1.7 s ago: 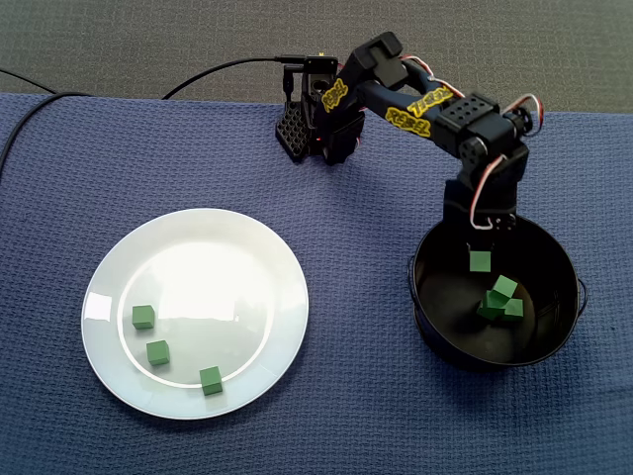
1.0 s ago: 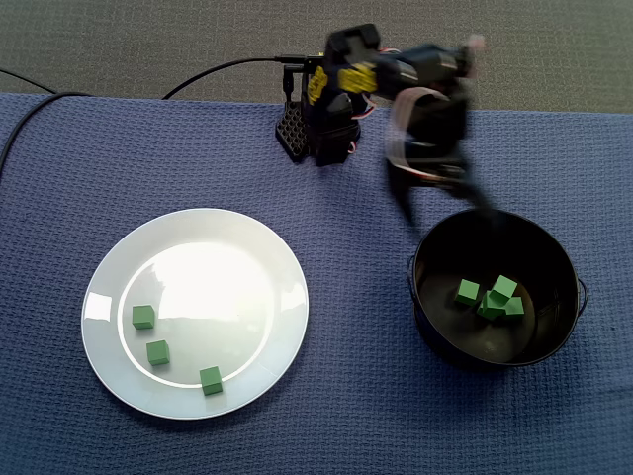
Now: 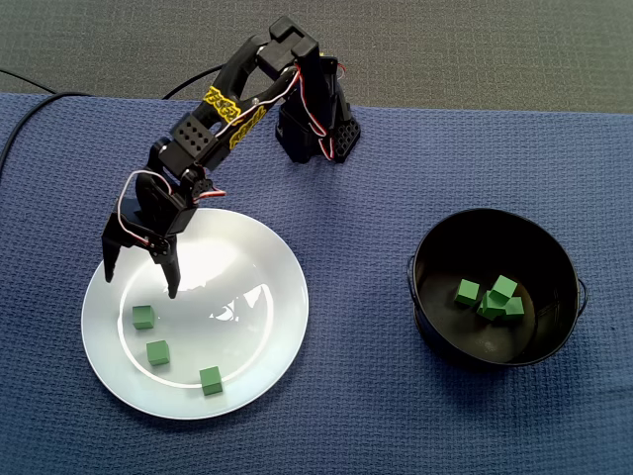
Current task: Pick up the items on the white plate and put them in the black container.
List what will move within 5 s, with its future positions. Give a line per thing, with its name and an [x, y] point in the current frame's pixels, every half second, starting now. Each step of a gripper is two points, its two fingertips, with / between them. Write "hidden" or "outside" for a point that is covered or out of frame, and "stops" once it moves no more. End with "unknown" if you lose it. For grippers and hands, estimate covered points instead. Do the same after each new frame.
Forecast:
green cube: [143, 317] [143, 317] [143, 317] [143, 317] [136, 313] [153, 290] [190, 256] [375, 205] [472, 242] [477, 290] [474, 302]
gripper: [104, 285]/[146, 307] [109, 308]/[146, 331] [106, 311]/[140, 335] [112, 311]/[142, 333] [116, 311]/[128, 319] [113, 310]/[116, 312] [134, 262]/[136, 264] [381, 164]/[385, 163] [473, 253]/[476, 254] [466, 280]/[476, 290] [400, 247]/[422, 274]

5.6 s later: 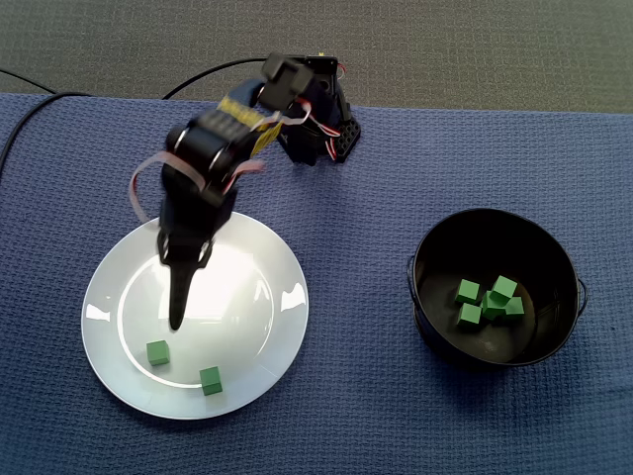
green cube: [158, 352] [158, 352] [158, 352] [158, 352] [158, 352] [148, 324] [132, 277] [163, 239] [382, 234] [473, 256] [469, 280]
gripper: [176, 283]/[167, 319] [153, 312]/[151, 349] [140, 318]/[138, 350] [152, 326]/[152, 357] [157, 328]/[158, 351] [152, 329]/[153, 334] [125, 312]/[124, 315] [162, 222]/[164, 223] [435, 183]/[440, 181] [478, 270]/[482, 268] [455, 291]/[488, 277]

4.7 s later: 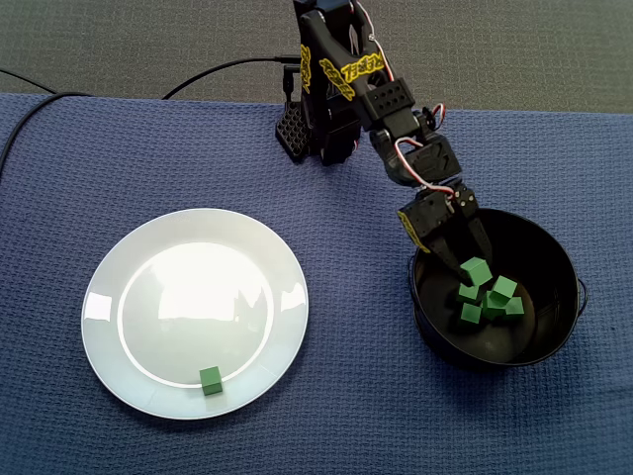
green cube: [476, 272] [464, 285] [453, 297] [446, 305] stops
green cube: [211, 381] [211, 381] [211, 381] [211, 381] [211, 381] [211, 381] [211, 381] [209, 380] [206, 378] [199, 369] [281, 294]
gripper: [471, 284]/[475, 282] [408, 296]/[451, 286] [245, 330]/[286, 336] [186, 346]/[222, 360] [167, 360]/[198, 374] [187, 371]/[217, 382] [185, 379]/[214, 390] [187, 380]/[201, 385] [192, 384]/[196, 386] [189, 387]/[192, 388] [229, 323]/[233, 324]

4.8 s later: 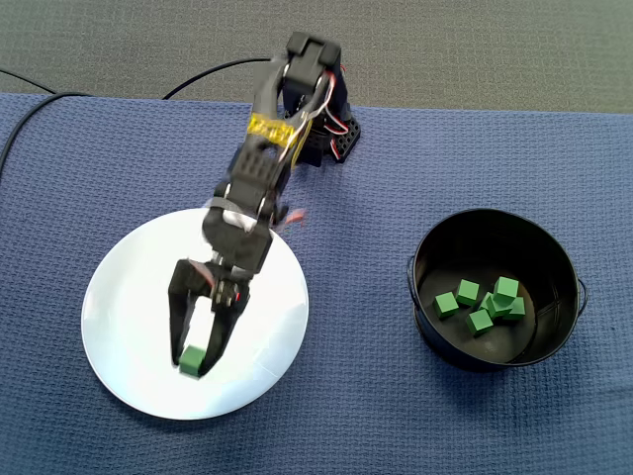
green cube: [193, 361] [392, 222] [479, 208] [473, 250] [451, 265] stops
green cube: [505, 290] [505, 290] [505, 290] [504, 286] [494, 268] stops
gripper: [175, 369]/[178, 370] [393, 196]/[396, 194] [461, 232]/[464, 232] [476, 252]/[480, 253] [473, 243]/[507, 244] [348, 248]/[366, 246] [325, 258]/[325, 258] [322, 223]/[322, 223] [320, 209]/[323, 209] stops

